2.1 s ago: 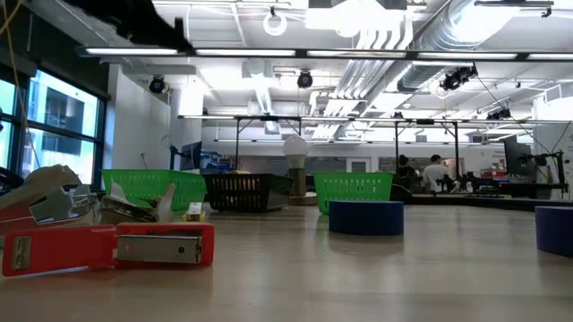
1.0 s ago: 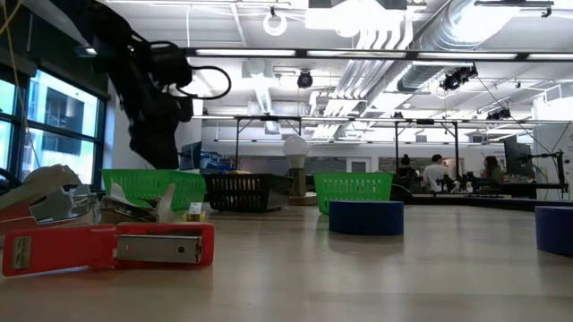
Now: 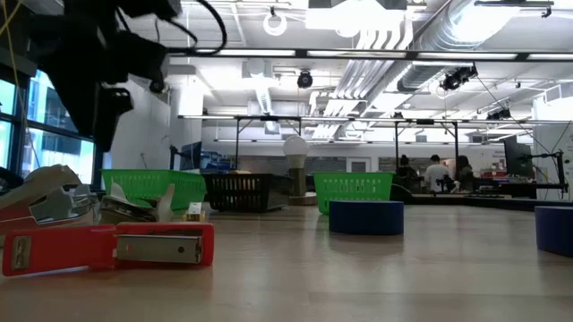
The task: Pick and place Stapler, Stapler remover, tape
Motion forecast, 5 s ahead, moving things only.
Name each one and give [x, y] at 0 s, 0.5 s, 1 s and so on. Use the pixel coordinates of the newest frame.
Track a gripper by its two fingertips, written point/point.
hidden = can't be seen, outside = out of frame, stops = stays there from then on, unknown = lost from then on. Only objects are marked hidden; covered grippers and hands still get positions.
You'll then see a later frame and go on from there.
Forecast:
small gray stapler: [64, 204] [64, 204] [64, 204] [64, 204] [70, 201] [95, 187] [152, 100] [161, 142] hidden hidden hidden
robot's left gripper: [106, 145]/[85, 131] [63, 182]/[28, 180] [66, 201]/[24, 202] [72, 199]/[27, 194] [77, 211]/[31, 215] [103, 211]/[93, 214] [166, 101]/[161, 106] [180, 136]/[178, 136] [167, 166]/[163, 162] [162, 154]/[159, 144] [58, 149]/[43, 126]

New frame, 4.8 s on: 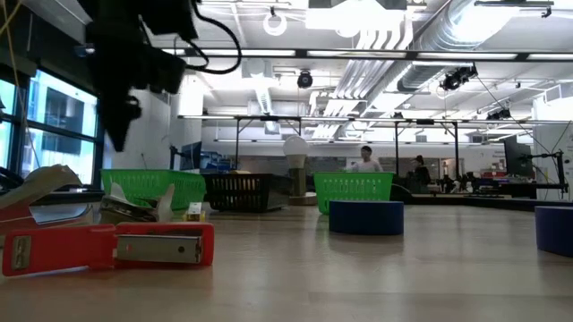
robot's left gripper: [115, 146]/[110, 124] outside outside outside outside outside outside outside outside outside outside

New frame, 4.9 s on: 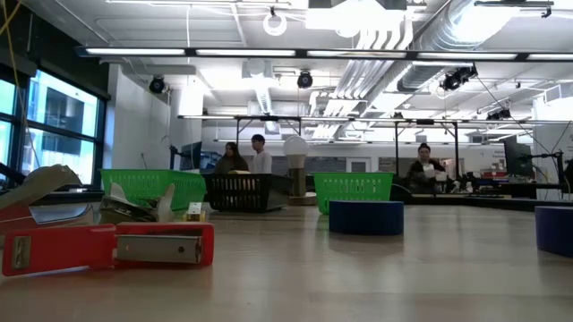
small red stapler: hidden [342, 61] [350, 154] [352, 197] hidden hidden hidden hidden hidden hidden hidden
blue tape roll: [562, 231] [562, 231] [562, 231] [562, 231] [562, 231] [562, 231] [561, 230] [541, 225] hidden hidden hidden
robot's right gripper: outside [342, 77]/[342, 77] [352, 158]/[353, 159] [348, 144]/[349, 151] [479, 53]/[436, 81] outside/[526, 156] outside/[543, 221] [539, 245]/[521, 242] [387, 74]/[383, 76] outside outside

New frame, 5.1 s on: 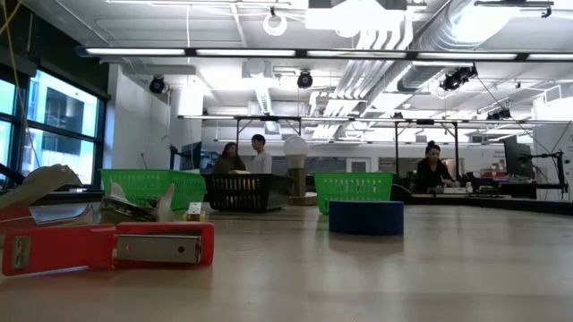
robot's left gripper: outside outside outside [248, 32]/[249, 31] [244, 121]/[244, 119] [243, 151]/[245, 145] [201, 119]/[201, 96] [97, 98]/[93, 59] [44, 148]/[42, 122] [20, 192]/[13, 173] [34, 208]/[30, 203]

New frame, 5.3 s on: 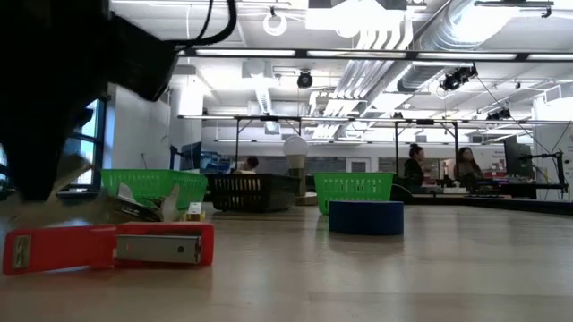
beige stapler: [52, 195] [158, 73] [170, 121] hidden hidden hidden hidden hidden hidden hidden hidden
white staple remover: [144, 207] [166, 208] [166, 208] [166, 208] [166, 208] [166, 208] [166, 208] [169, 208] [174, 208] [182, 208] [199, 194]
yellow stapler: [194, 216] [215, 220] [215, 220] [215, 220] [215, 220] [215, 220] [215, 220] [217, 220] [220, 220] [226, 220] [241, 219]
robot's left gripper: [43, 192]/[42, 190] [154, 75]/[154, 74] [162, 116]/[162, 115] [148, 150]/[154, 148] [150, 109]/[154, 98] [153, 123]/[103, 129] [182, 161]/[126, 174] [199, 170]/[134, 188] [197, 214]/[124, 236] [204, 212]/[166, 226] [216, 203]/[189, 215]

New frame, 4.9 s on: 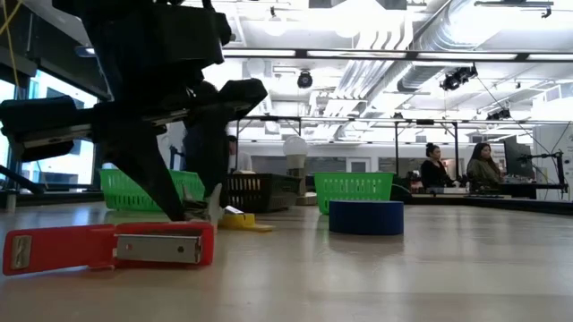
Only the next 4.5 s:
blue tape roll: [366, 217] [366, 217] [366, 217] [366, 217] [366, 217] [366, 217] [365, 202] [353, 154] hidden hidden
white staple remover: [200, 208] [199, 136] [170, 150] hidden hidden hidden hidden hidden hidden hidden
robot's left gripper: [212, 208]/[183, 221] [206, 124]/[191, 132] [171, 146]/[163, 149] [168, 161]/[158, 166] [157, 152]/[142, 153] [149, 112]/[118, 108] [138, 108]/[103, 100] [186, 88]/[160, 74] [259, 21]/outside outside
robot's right gripper: outside outside outside outside [386, 54]/[373, 60] [369, 183]/[354, 180] [358, 226]/[347, 221] [345, 166]/[343, 165] [304, 7]/[304, 5] outside

